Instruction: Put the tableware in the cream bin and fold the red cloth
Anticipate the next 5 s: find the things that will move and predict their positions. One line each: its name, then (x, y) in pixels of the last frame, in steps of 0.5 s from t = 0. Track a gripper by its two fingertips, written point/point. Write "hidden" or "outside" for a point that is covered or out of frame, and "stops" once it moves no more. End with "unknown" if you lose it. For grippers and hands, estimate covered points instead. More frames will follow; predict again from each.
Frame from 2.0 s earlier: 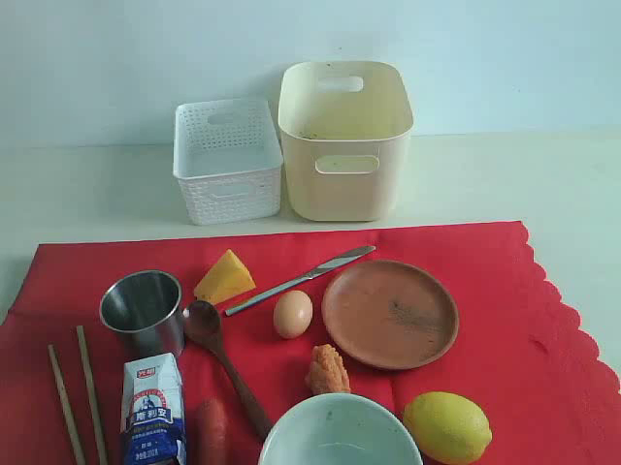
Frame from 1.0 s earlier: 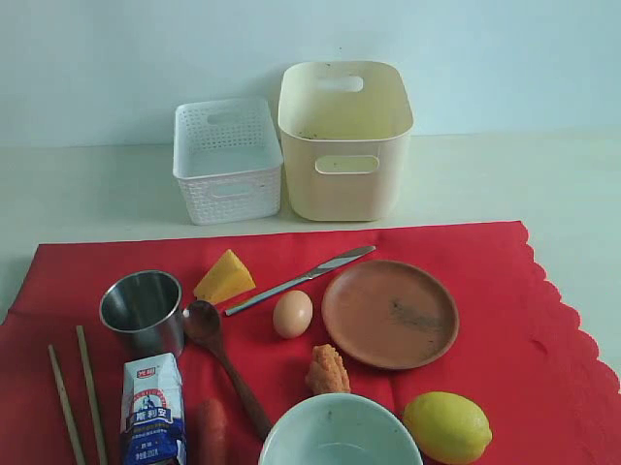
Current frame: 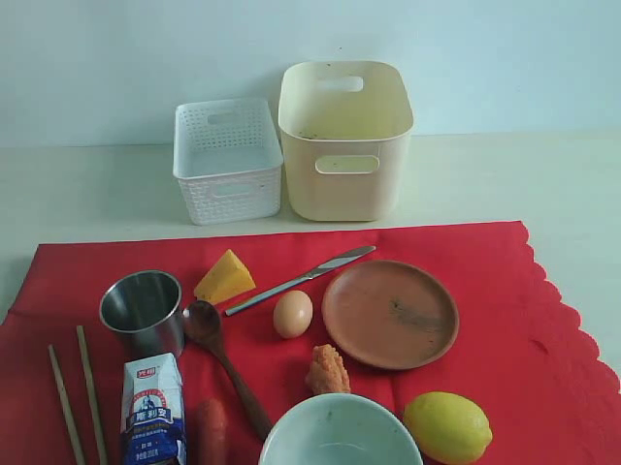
yellow lemon: (447, 427) (447, 427) (447, 427) (447, 427) (447, 427) (447, 427) (447, 427) (447, 427) (447, 427) (436, 407) (382, 305)
robot's right gripper: outside outside outside outside outside outside (485, 304)/(497, 271) (475, 442)/(483, 358) outside/(461, 397) (438, 459)/(449, 400) (436, 446)/(447, 390)

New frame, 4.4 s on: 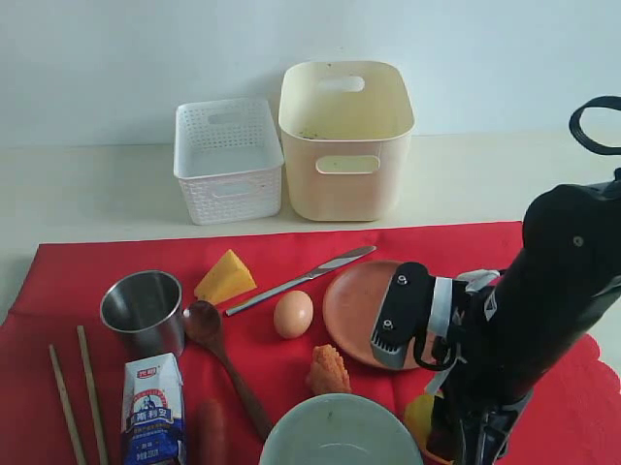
yellow lemon: (447, 427) (393, 325) (338, 223) (283, 121) (225, 117) (190, 114) (235, 164) (247, 158) hidden hidden (247, 158)
robot's right gripper: (438, 456)/(449, 397) (436, 455)/(445, 398) (432, 338)/(461, 289) (253, 122)/(300, 103) (169, 129)/(209, 115) (166, 130)/(206, 114) (157, 132)/(212, 108) (129, 139)/(180, 114) (198, 196)/(226, 150) (245, 275)/(234, 224) (240, 298)/(231, 249)

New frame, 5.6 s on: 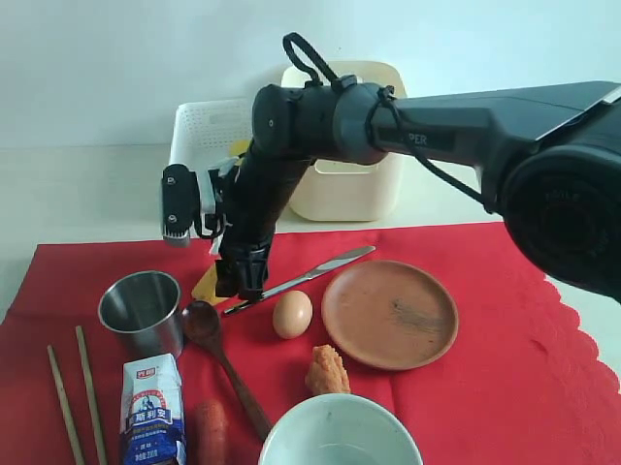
yellow cheese wedge: (222, 279) (215, 276) (180, 173) (190, 105) (211, 129) (218, 182) (218, 182) (218, 182) (218, 182) hidden hidden
robot's right gripper: (221, 295)/(217, 245) (223, 292)/(223, 262) (179, 186)/(204, 166) (173, 119)/(205, 119) (193, 142)/(223, 145) (173, 115)/(229, 120) (136, 92)/(188, 86) (149, 141)/(197, 120) (110, 271)/(160, 225) (106, 376)/(161, 307) (82, 459)/(191, 365)

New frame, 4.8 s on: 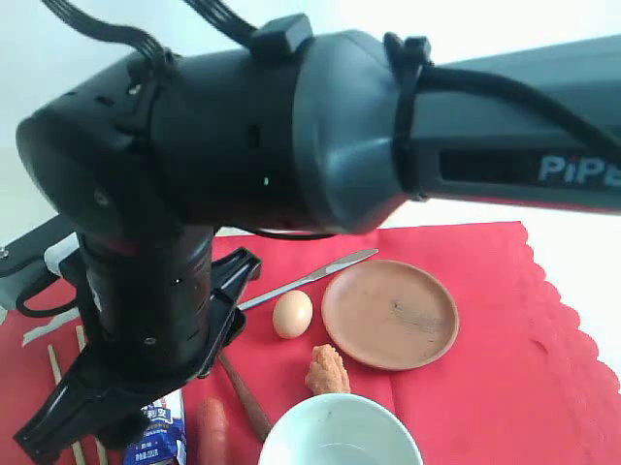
blue and white milk carton: (153, 413) (153, 413) (152, 413) (125, 384) (110, 240) (164, 63) (209, 116) (232, 157) (238, 164) stops
robot's right gripper: (127, 435)/(193, 368) outside/(185, 384) outside/(193, 399) outside/(182, 417) (43, 270)/(115, 217) (116, 95)/(167, 82) (180, 131)/(223, 125) (182, 137)/(240, 126) (167, 123)/(232, 111) (141, 149)/(190, 126) (209, 196)/(250, 158)

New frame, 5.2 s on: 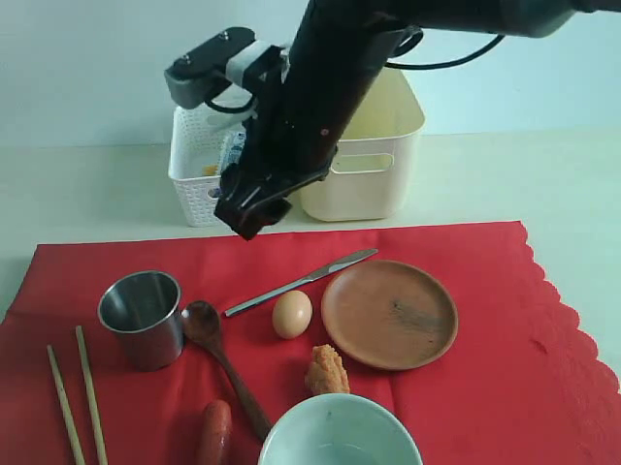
brown egg: (292, 314) (292, 314) (292, 314) (288, 305) (258, 245) (199, 151) hidden hidden hidden (258, 172) (258, 172)
robot's right gripper: (237, 234)/(274, 193) (263, 323)/(302, 271) (269, 343)/(308, 293) (273, 341)/(305, 303) (234, 269)/(271, 233) (149, 164)/(195, 139) (147, 133)/(193, 119) (163, 150)/(208, 139) (153, 151)/(219, 136) (122, 141)/(191, 126) (136, 121)/(188, 96)

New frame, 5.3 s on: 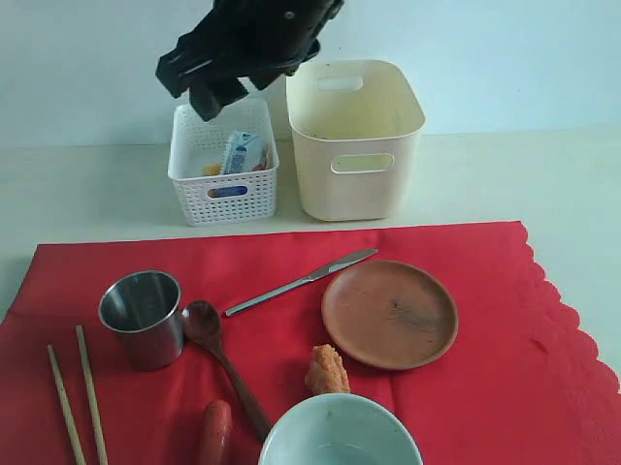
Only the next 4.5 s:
robot's left gripper: outside outside outside outside outside outside (121, 287)/(132, 295) (155, 398)/(194, 428) (184, 428)/(231, 451) (205, 436)/(253, 458)
robot's right gripper: (198, 110)/(253, 80) (324, 137)/(383, 95) outside outside outside outside outside outside stops

